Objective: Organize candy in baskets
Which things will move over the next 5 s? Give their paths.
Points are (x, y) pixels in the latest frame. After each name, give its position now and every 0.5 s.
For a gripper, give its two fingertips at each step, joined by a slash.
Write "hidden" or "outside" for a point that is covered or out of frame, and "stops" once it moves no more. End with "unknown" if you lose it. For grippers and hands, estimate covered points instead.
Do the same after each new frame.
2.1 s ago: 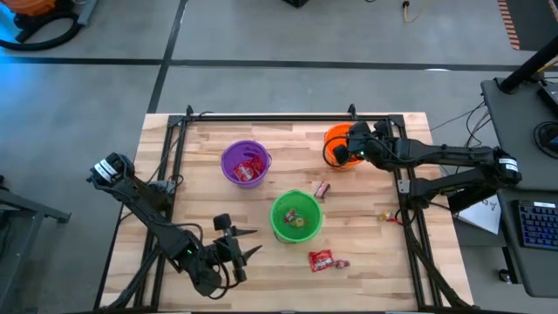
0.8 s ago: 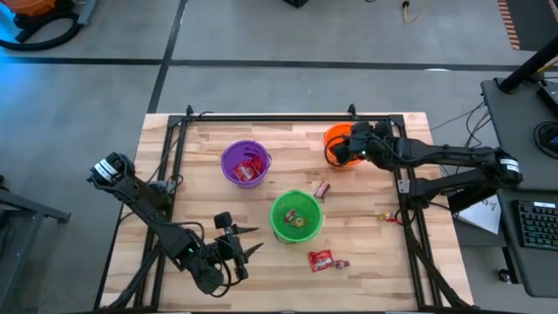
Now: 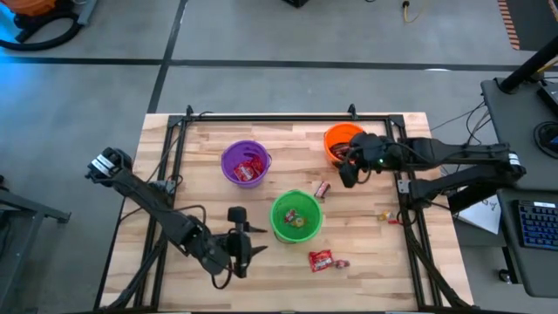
yellow lollipop: (384, 216) (384, 216) (384, 216) hidden hidden hidden hidden hidden (353, 200) (336, 204) (319, 201)
robot's left gripper: (267, 232)/(267, 245) (257, 220)/(257, 233) (254, 212)/(256, 225) stops
robot's right gripper: (333, 163)/(340, 154) (338, 192)/(344, 183) (355, 217)/(362, 208) (370, 225)/(378, 216) (380, 221)/(388, 211) (386, 221)/(389, 209) (387, 218)/(388, 212) (376, 220)/(377, 217) (356, 205)/(357, 202) (333, 207)/(333, 203) (316, 189)/(317, 186)

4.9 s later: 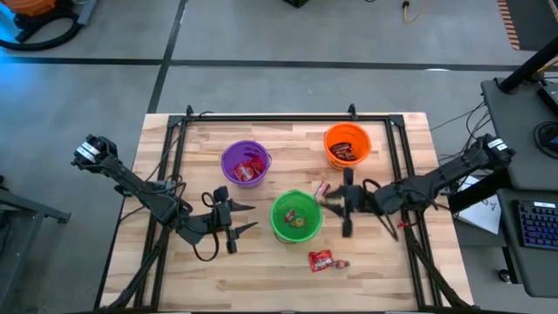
yellow lollipop: (320, 200) (313, 206) (308, 212) (302, 222) (296, 233) stops
robot's right gripper: (316, 203)/(316, 199) (310, 210)/(310, 206) (305, 216)/(305, 212) (302, 219)/(302, 213) (302, 219)/(304, 207) (310, 215)/(311, 202) (321, 210)/(323, 198) (349, 235)/(352, 224) (346, 257)/(346, 244) (327, 260)/(328, 247) (322, 259)/(322, 249)

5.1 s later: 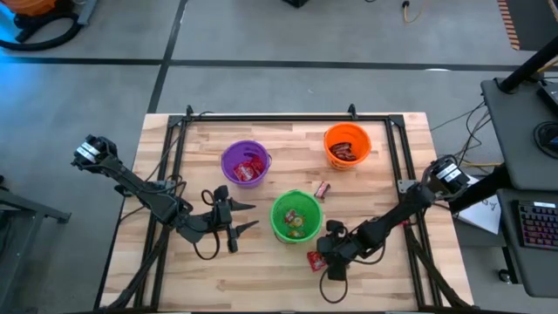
red candy packet: (319, 259) (318, 256) (326, 264) (309, 239) (291, 214) (289, 209) (287, 200) (286, 200) (285, 199) (267, 177) (249, 165)
robot's left gripper: (256, 207)/(258, 220) (256, 207)/(259, 220) (257, 208)/(260, 221) (267, 219)/(268, 234) (274, 213)/(277, 227) (276, 209)/(278, 223) (282, 202)/(285, 215) (285, 196)/(289, 207) (287, 201)/(287, 202) (276, 188)/(277, 188) (239, 168)/(239, 168)
robot's right gripper: (322, 258)/(322, 250) (320, 251)/(320, 250) (327, 258)/(326, 258) (304, 223)/(304, 223) (295, 209)/(295, 209) (294, 202)/(294, 202) (292, 196)/(293, 195) (291, 198)/(291, 197) (291, 200)/(292, 195) (295, 193)/(301, 181) (297, 191)/(304, 179)

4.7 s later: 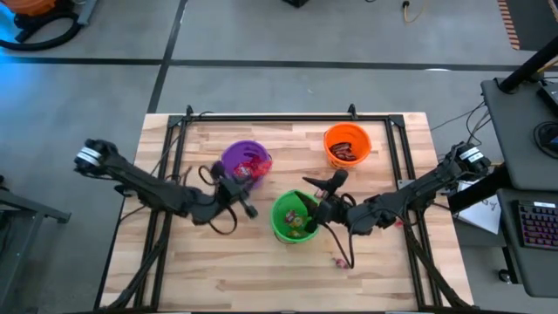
red candy packet: (260, 168) (242, 162) (245, 164) stops
robot's left gripper: (261, 174)/(261, 174) (236, 166)/(236, 166) (234, 163)/(238, 167) (245, 173)/(249, 178) (244, 182)/(248, 189) stops
robot's right gripper: (297, 190)/(303, 178) (297, 191)/(304, 179) (304, 188)/(311, 176) (328, 180)/(337, 174) (334, 182)/(343, 178) (330, 186)/(338, 183) (329, 187)/(337, 184) (327, 188)/(335, 185) (327, 187)/(331, 186) (331, 185)/(331, 185) (331, 179)/(331, 179)

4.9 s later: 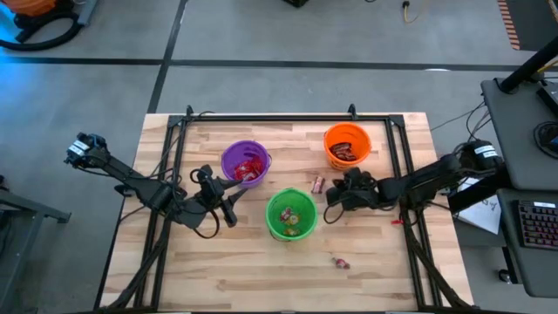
brown wrapped chocolate bar: (318, 185) (318, 185) (318, 185) (318, 185) (318, 185) (320, 193) (319, 192) (321, 192) (327, 195) (333, 197) (337, 198)
robot's right gripper: (333, 181)/(333, 181) (325, 180)/(325, 180) (326, 181)/(326, 181) (321, 179)/(321, 179) (324, 180)/(324, 180) (327, 192)/(327, 192) (325, 188)/(325, 188) (323, 190)/(323, 190) (339, 196)/(339, 196) (343, 204)/(343, 204) (342, 199)/(346, 198)

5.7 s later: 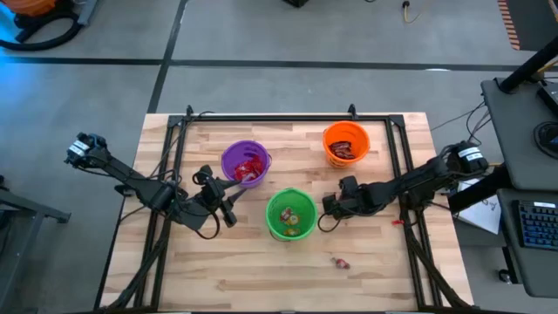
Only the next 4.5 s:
brown wrapped chocolate bar: hidden hidden hidden (343, 187) hidden hidden hidden (344, 145) (343, 147) (342, 149)
robot's left gripper: (242, 181)/(246, 188) (242, 181)/(246, 188) (247, 188)/(249, 195) (241, 186)/(242, 191) (235, 168)/(238, 173) (224, 157)/(227, 160) (218, 144)/(221, 146) (210, 122)/(213, 123) (209, 110)/(212, 110) (211, 109)/(214, 110)
robot's right gripper: (330, 200)/(345, 196) (334, 200)/(343, 198) (345, 204)/(349, 202) (343, 167)/(345, 164) (344, 131)/(347, 129) (340, 133)/(343, 133) (333, 131)/(337, 131) (340, 139)/(343, 137) (345, 138)/(349, 136) (347, 135)/(351, 133)

